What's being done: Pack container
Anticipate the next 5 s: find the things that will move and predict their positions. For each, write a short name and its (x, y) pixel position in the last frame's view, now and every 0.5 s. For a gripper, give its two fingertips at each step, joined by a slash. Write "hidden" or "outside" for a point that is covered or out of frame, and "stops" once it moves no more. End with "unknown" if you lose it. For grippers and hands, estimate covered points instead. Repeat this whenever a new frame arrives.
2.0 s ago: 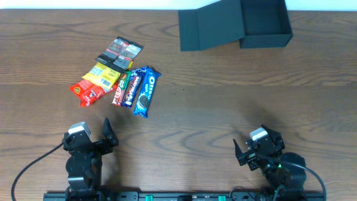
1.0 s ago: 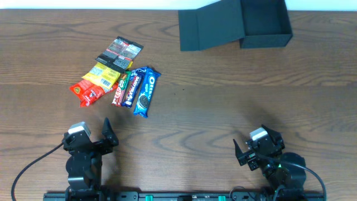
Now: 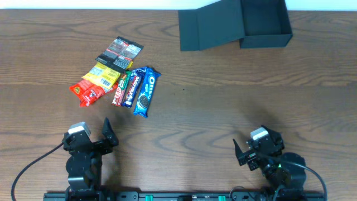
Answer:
dark box with hinged lid: (238, 25) (238, 25) (238, 25) (238, 25) (238, 25) (236, 33) (232, 47) (230, 50) (228, 52) (214, 63) (192, 68)
robot's right gripper: (235, 141)/(261, 127) (237, 132)/(257, 134) (254, 97)/(279, 102) (273, 21)/(302, 22) (260, 5)/(284, 4) (246, 44)/(268, 44) (222, 61)/(244, 55) (219, 64)/(236, 53) (227, 78)/(232, 75) (195, 82)/(195, 82) (167, 79)/(167, 79)

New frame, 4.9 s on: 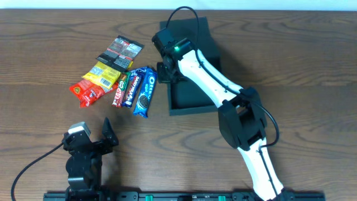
robot's left gripper: (80, 127)/(106, 120) (80, 127)/(106, 120) (80, 127)/(106, 120) (80, 127)/(106, 120) (80, 127)/(106, 120) (80, 127)/(107, 119) (104, 125)/(123, 120) (109, 117)/(130, 119) (105, 88)/(132, 91) (131, 75)/(155, 81) (136, 83)/(159, 90)
robot's right gripper: (168, 81)/(168, 81) (164, 78)/(164, 78) (150, 82)/(175, 83) (150, 51)/(180, 44) (173, 48)/(207, 36) (187, 69)/(220, 53) (191, 68)/(224, 52) (194, 53)/(228, 37) (226, 26)/(262, 17) (249, 7)/(280, 2) (251, 12)/(281, 11)

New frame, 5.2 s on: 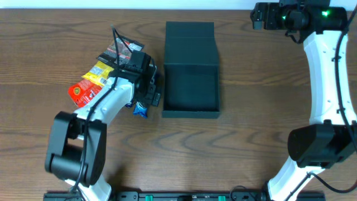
blue Oreo pack: (146, 93) (148, 93) (151, 94) (150, 92) (153, 77) (175, 57) (200, 67) (212, 85) (214, 91) stops
robot's left gripper: (135, 90)/(158, 97) (146, 91)/(166, 100) (146, 93)/(160, 100) (146, 94)/(154, 97) (149, 76)/(158, 79) (164, 53)/(173, 53) (205, 73)/(214, 73) (216, 89)/(225, 89) (211, 92)/(226, 92) (209, 81)/(217, 81) (204, 89)/(204, 89)
robot's right gripper: (251, 15)/(280, 15) (251, 18)/(280, 18) (251, 18)/(280, 18) (251, 18)/(279, 19) (251, 18)/(279, 19) (253, 19)/(281, 21) (275, 23)/(303, 29) (278, 25)/(306, 31) stops

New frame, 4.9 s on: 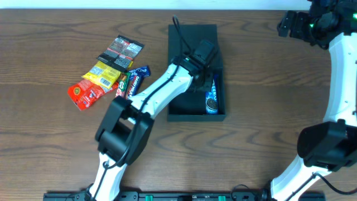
robot's left gripper: (205, 85)/(205, 85) (210, 90)/(210, 90) (214, 89)/(215, 89) (191, 78)/(191, 78) (183, 73)/(183, 73) (182, 74)/(183, 74) (194, 80)/(195, 80) (200, 90)/(200, 90) (205, 88)/(205, 88) (205, 89)/(206, 89) (200, 84)/(200, 84)
robot's right gripper: (278, 26)/(306, 32) (278, 26)/(306, 32) (278, 26)/(306, 32) (271, 46)/(286, 49) (237, 80)/(237, 80) (225, 83)/(225, 83) (222, 83)/(222, 83) (223, 85)/(223, 85) (221, 95)/(221, 95) stops

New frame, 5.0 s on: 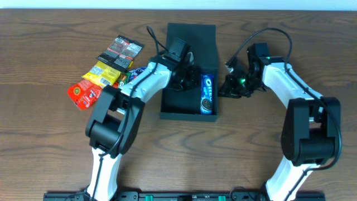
black snack pouch: (120, 54) (120, 54) (120, 54) (120, 54) (120, 54) (120, 54) (128, 39) (161, 41) (187, 65) (189, 78) (186, 87)
robot's left gripper: (200, 84)/(200, 84) (160, 28)/(160, 28) (143, 51)/(145, 52) (134, 55)/(140, 59) (129, 51)/(136, 56) (130, 55)/(131, 55) (127, 35)/(127, 35) (154, 31)/(155, 31) (187, 65)/(187, 65) (185, 80)/(186, 81) (195, 68)/(210, 78)
robot's right gripper: (219, 95)/(219, 95) (235, 77)/(235, 77) (235, 75)/(235, 75) (235, 75)/(235, 75) (236, 75)/(236, 75) (236, 75)/(236, 75) (236, 75)/(236, 75) (253, 72)/(253, 72) (263, 74)/(263, 74) stops

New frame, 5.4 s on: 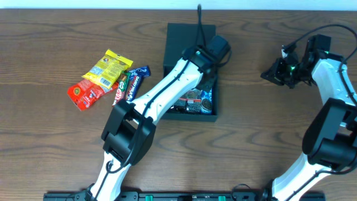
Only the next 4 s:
robot's left gripper: (201, 81)/(201, 81) (197, 98)/(197, 99) (188, 97)/(189, 97) (183, 53)/(185, 53) (105, 45)/(117, 46) (110, 61)/(124, 65) (137, 79)/(149, 85) (134, 79)/(147, 85) (131, 83)/(144, 88)

